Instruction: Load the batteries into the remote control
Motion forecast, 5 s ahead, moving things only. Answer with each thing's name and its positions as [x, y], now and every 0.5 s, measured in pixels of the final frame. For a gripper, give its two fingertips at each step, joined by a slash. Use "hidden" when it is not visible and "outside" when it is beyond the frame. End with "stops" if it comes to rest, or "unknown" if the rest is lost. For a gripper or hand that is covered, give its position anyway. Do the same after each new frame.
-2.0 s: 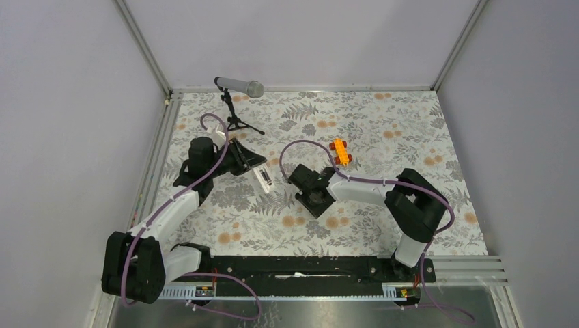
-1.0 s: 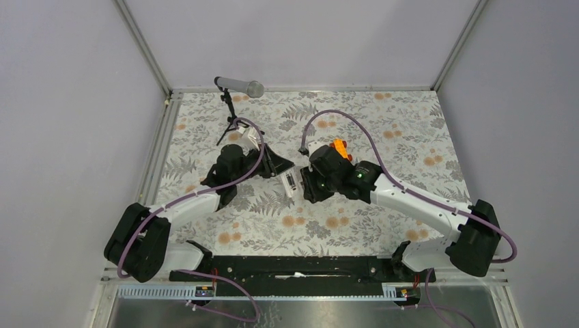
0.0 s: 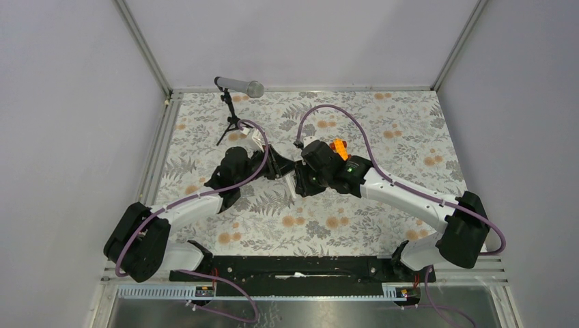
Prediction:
white remote control: [291, 182] [292, 179] [292, 179] [292, 179] [292, 176] [295, 175] [293, 167] [291, 168] [291, 172] stops
robot's left gripper: [295, 164]/[298, 164] [297, 165]/[300, 164] [297, 166]/[300, 165] [297, 168]/[299, 166] [298, 166]/[299, 164] [297, 158]/[297, 155] [295, 151]/[293, 148] [294, 153]/[293, 150] [294, 159]/[294, 156] stops
robot's right gripper: [297, 190]/[303, 188] [298, 188]/[304, 186] [298, 190]/[304, 187] [296, 191]/[304, 188] [291, 187]/[309, 181] [300, 171]/[322, 170] [304, 172]/[320, 174] [300, 170]/[318, 172] [289, 178]/[308, 177] [289, 175]/[307, 175] [286, 171]/[306, 171]

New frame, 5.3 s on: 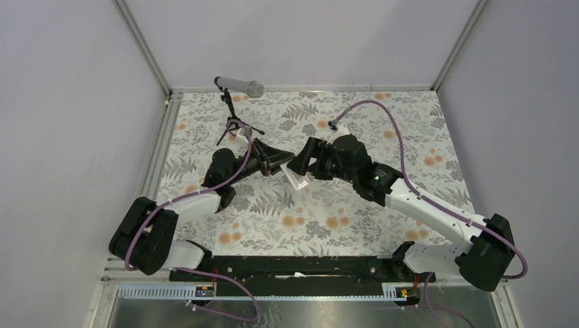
white remote control: [294, 175] [291, 178] [284, 181] [280, 185] [278, 189] [277, 190] [278, 189] [264, 184] [236, 182] [225, 185] [224, 185]
robot's left gripper: [294, 157]/[294, 154] [294, 158]/[294, 156] [289, 162]/[290, 160] [282, 169]/[286, 167] [280, 173]/[285, 173] [279, 169]/[284, 170] [288, 177]/[293, 178] [262, 165]/[268, 164] [222, 168]/[227, 166] stops
robot's right gripper: [289, 164]/[307, 167] [289, 168]/[301, 170] [289, 167]/[306, 169] [303, 189]/[315, 192] [305, 193]/[321, 195] [302, 194]/[318, 194] [302, 201]/[315, 201] [296, 191]/[307, 191] [289, 209]/[296, 204] [290, 214]/[293, 206] [295, 214]/[298, 206]

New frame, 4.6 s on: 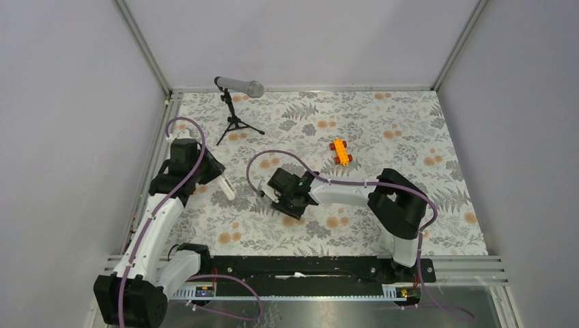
white remote control: [224, 186] [224, 185] [223, 184] [223, 184] [229, 180] [247, 171] [265, 162] [275, 148] [277, 142] stops
robot's left gripper: [218, 170]/[223, 167] [218, 170]/[222, 167] [217, 169]/[221, 166] [217, 169]/[221, 166] [217, 169]/[221, 166] [224, 165]/[228, 162] [258, 150]/[260, 147] [265, 133]/[265, 130] [270, 127]/[268, 124] stops
robot's right gripper: [294, 215]/[297, 207] [293, 213]/[296, 204] [293, 212]/[294, 208] [291, 210]/[292, 208] [293, 212]/[294, 210] [290, 198]/[290, 198] [295, 148]/[295, 148] [286, 138]/[286, 138] [283, 131]/[283, 131] stops

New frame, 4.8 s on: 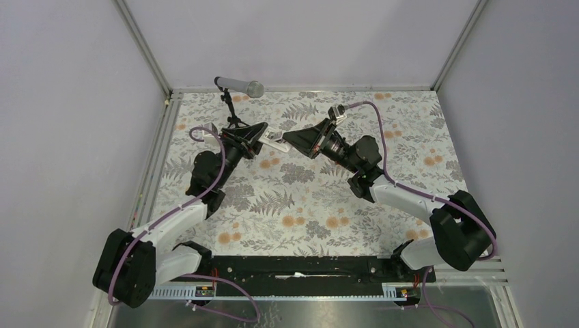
white remote control: [274, 140] [275, 142] [277, 143] [278, 143] [279, 143] [279, 143] [278, 143] [277, 143] [277, 144] [280, 148] [284, 154]
robot's left gripper: [268, 126]/[266, 123] [267, 128]/[266, 125] [269, 130]/[267, 126] [271, 129]/[270, 126] [272, 129]/[271, 126] [272, 129]/[271, 126] [271, 129]/[271, 126] [271, 128]/[270, 125] [270, 129]/[270, 126] [271, 132]/[271, 129] [280, 141]/[281, 138]
robot's right gripper: [284, 134]/[284, 134] [285, 132]/[285, 132] [285, 129]/[285, 129] [284, 128]/[284, 128] [281, 129]/[281, 129] [280, 129]/[280, 129] [282, 132]/[282, 132] [286, 138]/[286, 138] [290, 143]/[289, 146] [292, 145]/[294, 150] [289, 153]/[308, 146]

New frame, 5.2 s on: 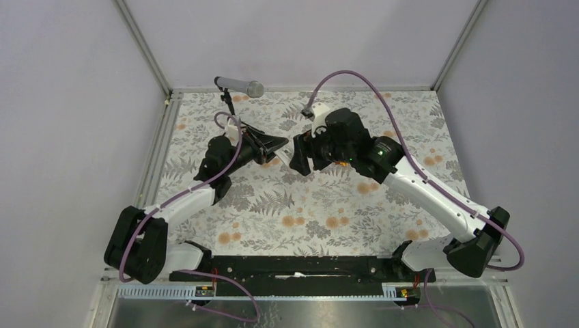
white remote control: [285, 156] [289, 160] [293, 163] [295, 164] [296, 164] [293, 160] [292, 155] [291, 154] stops
robot's right gripper: [290, 165]/[306, 155] [289, 165]/[304, 154] [290, 162]/[299, 156] [290, 160]/[299, 155] [280, 159]/[302, 152] [304, 155]/[322, 155] [307, 158]/[316, 158] [303, 160]/[311, 160] [302, 161]/[310, 161] [300, 162]/[312, 162] [294, 157]/[316, 160]

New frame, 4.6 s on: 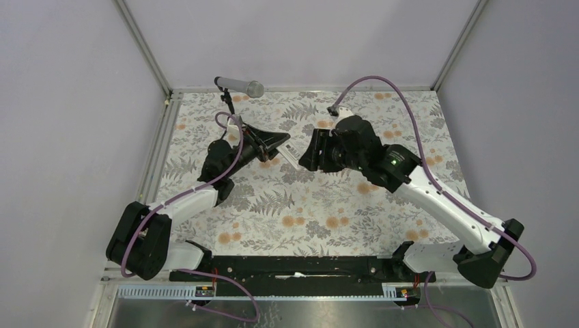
white remote control: [289, 154] [288, 151] [286, 149] [287, 150] [291, 155] [292, 154] [290, 153] [290, 153] [290, 152] [290, 150] [280, 160]
robot's left gripper: [289, 137]/[289, 134] [286, 132]/[285, 129] [284, 129]/[283, 126] [284, 129]/[283, 126] [290, 138]/[289, 135] [294, 138]/[294, 135] [294, 139]/[294, 135] [294, 138]/[294, 134] [295, 138]/[295, 135] [293, 138]/[294, 135] [271, 153]/[272, 150]
robot's right gripper: [300, 161]/[314, 161] [290, 155]/[310, 162] [289, 145]/[304, 155] [293, 140]/[306, 151] [289, 139]/[309, 132] [285, 157]/[304, 142] [285, 161]/[307, 145] [289, 160]/[305, 149] [290, 156]/[306, 149] [288, 150]/[309, 146] [316, 188]/[339, 182]

